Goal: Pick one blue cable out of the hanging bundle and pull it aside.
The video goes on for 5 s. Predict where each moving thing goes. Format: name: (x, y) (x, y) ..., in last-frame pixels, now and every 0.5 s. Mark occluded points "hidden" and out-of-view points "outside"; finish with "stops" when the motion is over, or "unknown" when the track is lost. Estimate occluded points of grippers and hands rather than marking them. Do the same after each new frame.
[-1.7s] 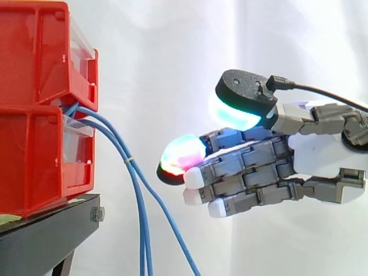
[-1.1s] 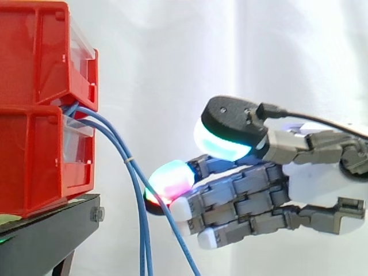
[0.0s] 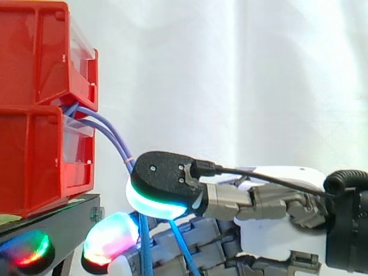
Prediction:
blue cable: (136, 183) (138, 181) (142, 180) (154, 176) (162, 170) (170, 165) (180, 151) (190, 135) (199, 134) (199, 126) (214, 121)
blue cable with yellow band: (137, 180) (139, 179) (143, 177) (155, 171) (163, 166) (171, 161) (181, 148) (192, 133) (201, 130) (198, 126) (198, 128)
blue cable: (144, 180) (145, 179) (149, 178) (159, 173) (167, 168) (176, 162) (186, 148) (195, 132) (204, 130) (201, 125) (216, 119)
five-fingered robot hand: (141, 201) (143, 189) (142, 155) (151, 126) (157, 122) (163, 119) (168, 111) (174, 102) (171, 92) (173, 79) (178, 82)

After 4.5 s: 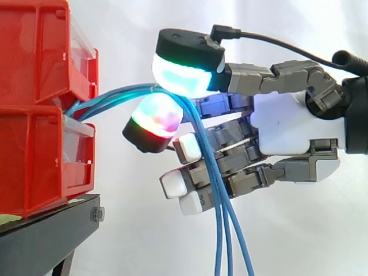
blue cable: (199, 126) (214, 121) (209, 123) (205, 125) (208, 125) (216, 121) (224, 118) (224, 118) (221, 118) (223, 112) (226, 109)
blue cable with yellow band: (198, 126) (198, 128) (199, 127) (201, 128) (203, 128) (207, 125) (211, 123) (218, 121) (223, 118) (225, 114) (228, 113)
blue cable: (201, 125) (216, 119) (211, 122) (208, 125) (212, 124) (220, 120) (228, 117) (228, 118) (225, 118) (229, 113) (231, 112)
five-fingered robot hand: (173, 79) (178, 82) (176, 80) (173, 76) (174, 74) (182, 77) (190, 80) (198, 71) (192, 66) (186, 62) (185, 51)

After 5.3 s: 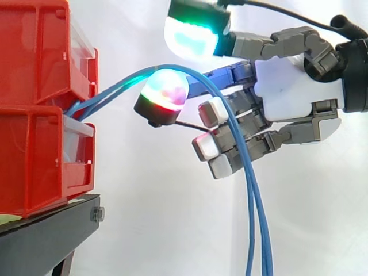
blue cable: (227, 109) (228, 109) (229, 110) (229, 110) (229, 109) (230, 109) (229, 111) (225, 121) (217, 137) (219, 141) (217, 141)
blue cable with yellow band: (230, 114) (230, 109) (230, 109) (230, 110) (232, 110) (231, 111) (230, 113) (210, 132) (177, 161) (168, 165) (163, 170)
blue cable: (231, 113) (236, 110) (238, 110) (240, 109) (242, 109) (237, 112) (233, 115) (228, 126) (221, 143) (222, 142) (214, 142)
five-fingered robot hand: (183, 42) (184, 61) (184, 60) (184, 60) (184, 62) (189, 68) (190, 58) (192, 71) (197, 104) (203, 114) (206, 118)

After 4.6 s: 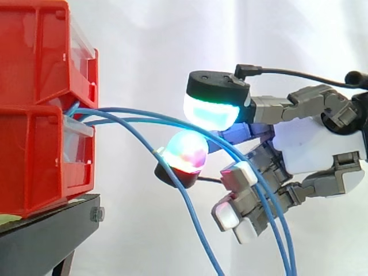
blue cable: (219, 143) (216, 140) (213, 138) (217, 147) (218, 144) (219, 138) (220, 132) (220, 136) (226, 139) (236, 135) (236, 130)
blue cable with yellow band: (167, 167) (162, 170) (157, 174) (159, 177) (156, 178) (152, 179) (147, 179) (146, 180) (143, 180) (134, 180) (126, 182)
blue cable: (223, 142) (212, 142) (202, 143) (211, 155) (198, 162) (180, 168) (162, 174) (161, 174) (159, 175) (151, 176) (144, 178)
five-fingered robot hand: (204, 116) (207, 119) (209, 122) (216, 132) (218, 129) (218, 122) (219, 115) (218, 110) (217, 104) (218, 102) (227, 113)

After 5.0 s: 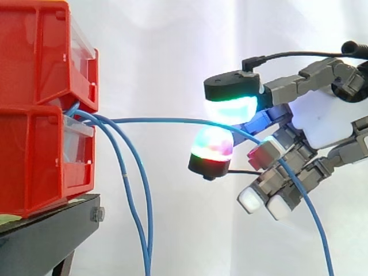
blue cable: (236, 130) (243, 131) (243, 132) (244, 135) (241, 140) (237, 147) (237, 151) (236, 155) (229, 161) (225, 167) (226, 168)
five-fingered robot hand: (227, 113) (229, 114) (235, 117) (238, 120) (242, 128) (244, 135) (244, 139) (242, 144) (241, 152) (241, 159) (242, 160)

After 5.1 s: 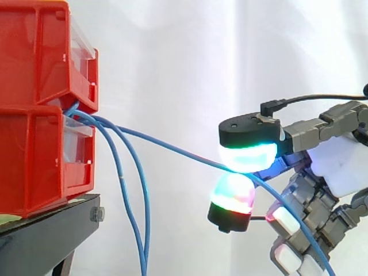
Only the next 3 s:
blue cable: (226, 168) (217, 185) (202, 193) (184, 199) (181, 196) (185, 194) (186, 194)
five-fingered robot hand: (242, 160) (248, 186) (254, 215) (268, 255) (275, 264) (273, 257) (273, 256)

